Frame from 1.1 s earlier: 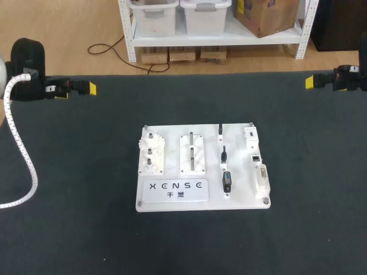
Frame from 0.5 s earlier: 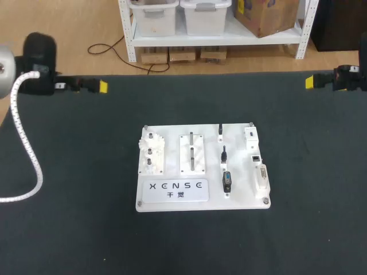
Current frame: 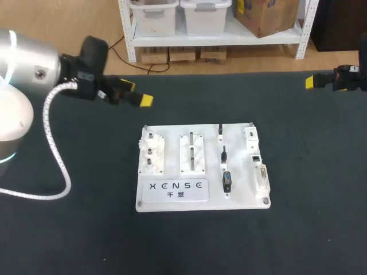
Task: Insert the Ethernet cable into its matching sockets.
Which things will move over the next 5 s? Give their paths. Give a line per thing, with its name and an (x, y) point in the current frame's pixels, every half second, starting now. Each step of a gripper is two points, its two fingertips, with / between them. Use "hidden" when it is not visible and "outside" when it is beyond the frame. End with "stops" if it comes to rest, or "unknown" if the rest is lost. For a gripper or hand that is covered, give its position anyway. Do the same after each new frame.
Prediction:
black Ethernet plug: (224, 155) (224, 155) (224, 155) (224, 155) (224, 155) (224, 155) (224, 155) (224, 154) (225, 154) (226, 151) (236, 146)
robot's left gripper: (132, 94)/(149, 106) (160, 114)/(162, 138) (166, 126)/(162, 153) (168, 136)/(167, 164) stops
robot's right gripper: (306, 90)/(331, 92) (306, 90)/(331, 92) (306, 90)/(331, 92) (306, 90)/(331, 92) (303, 93)/(328, 94) (242, 105)/(271, 108) (213, 142)/(247, 141) (209, 158)/(243, 156) (215, 160)/(235, 157) (221, 159)/(226, 159) (230, 152)/(235, 151)

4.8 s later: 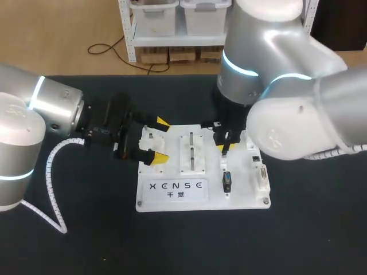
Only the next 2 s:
black Ethernet plug: (226, 147) (250, 144) (257, 147) stops
robot's right gripper: (222, 154)/(227, 153) (246, 151)/(251, 151) (254, 153)/(259, 153) stops

